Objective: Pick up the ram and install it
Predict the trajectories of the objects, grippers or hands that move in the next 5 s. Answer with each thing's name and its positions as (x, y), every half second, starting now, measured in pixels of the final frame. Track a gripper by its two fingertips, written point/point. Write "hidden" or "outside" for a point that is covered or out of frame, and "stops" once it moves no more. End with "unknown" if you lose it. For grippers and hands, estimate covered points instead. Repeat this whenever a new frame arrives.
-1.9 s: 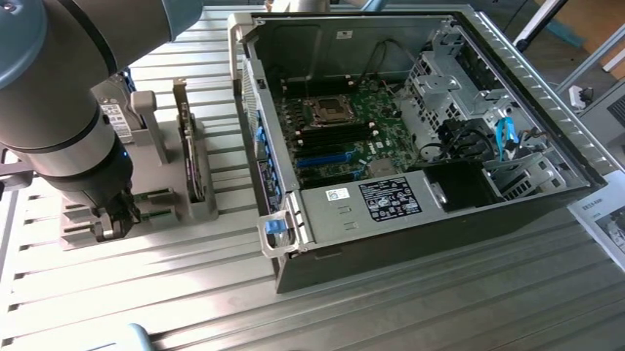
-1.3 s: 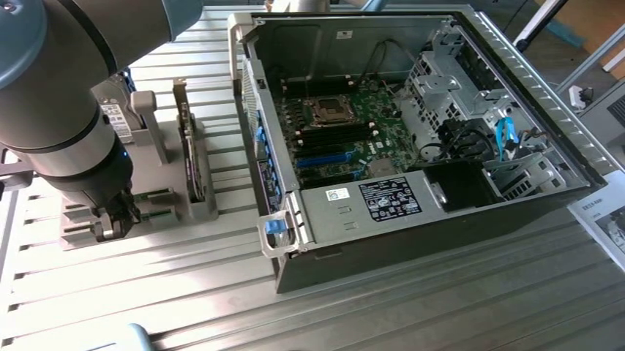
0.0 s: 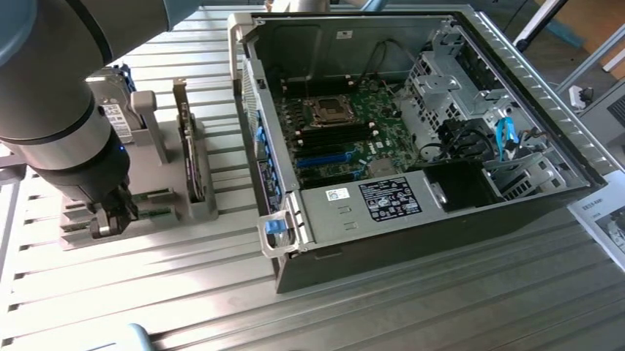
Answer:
green RAM stick: (116, 220) (113, 215) (108, 210) (103, 204) (95, 196) (86, 187) (75, 176) (63, 164) (54, 149) (48, 138) (43, 129)
gripper: (109, 239)/(108, 241) (106, 236)/(106, 237) (102, 230)/(101, 232) (97, 223)/(96, 225) (88, 210)/(87, 211) (80, 200)/(79, 201) (72, 188)/(71, 189) (63, 175)/(62, 177) (54, 164)/(53, 166) (41, 146)/(40, 147) (32, 133)/(30, 134)

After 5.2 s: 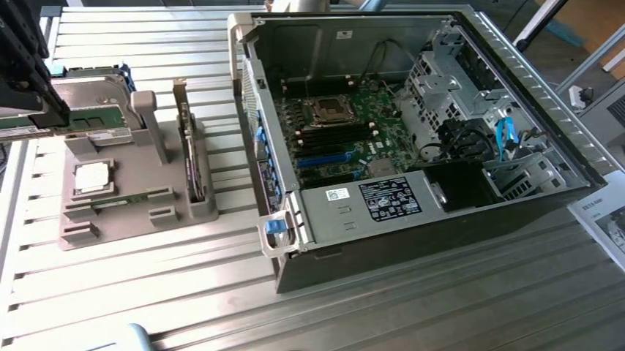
green RAM stick: (41, 126) (52, 125) (62, 124) (76, 122) (90, 120) (105, 119) (137, 117) (180, 115) (227, 114) (260, 113) (293, 112)
gripper: (32, 132)/(30, 134) (39, 133)/(38, 134) (52, 133)/(50, 135) (62, 133)/(61, 135) (72, 133)/(71, 135) (90, 134)/(89, 136) (110, 135)/(110, 137) (142, 138)/(141, 139) (179, 142)/(178, 144) (206, 146)/(206, 147) (236, 148)/(236, 150)

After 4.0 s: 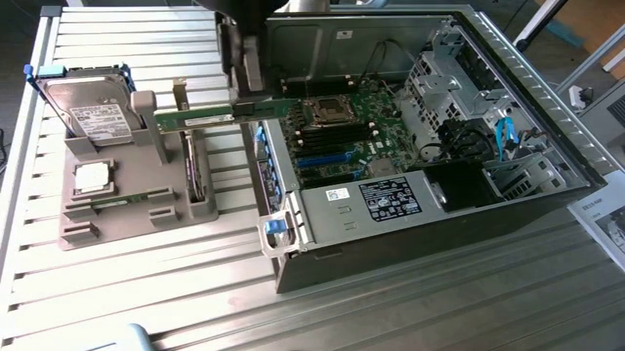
green RAM stick: (227, 114) (260, 113) (293, 112) (322, 111) (349, 109) (372, 109) (393, 108) (411, 107) (429, 106) stops
gripper: (179, 142)/(178, 144) (206, 146)/(206, 147) (236, 148)/(236, 150) (270, 152)/(269, 153) (299, 154)/(299, 156) (326, 157)/(326, 158) (356, 159)/(357, 160) (392, 162)/(393, 163) (412, 163)/(412, 164) stops

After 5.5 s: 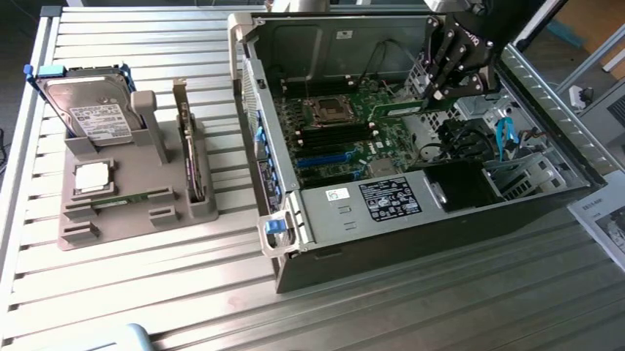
green RAM stick: (420, 105) (411, 107) (403, 109) (397, 112) (389, 114) (381, 116) (372, 117) (365, 120) (359, 123) (354, 124) (350, 125)
gripper: (405, 164)/(405, 166) (398, 164)/(399, 165) (393, 168)/(394, 169) (390, 172)/(391, 174) (378, 174)/(378, 175) (369, 176)/(369, 177) (364, 178)/(364, 180) (360, 180)/(360, 182) (356, 184)/(356, 186) (352, 185)/(353, 186) (348, 185)/(348, 186)

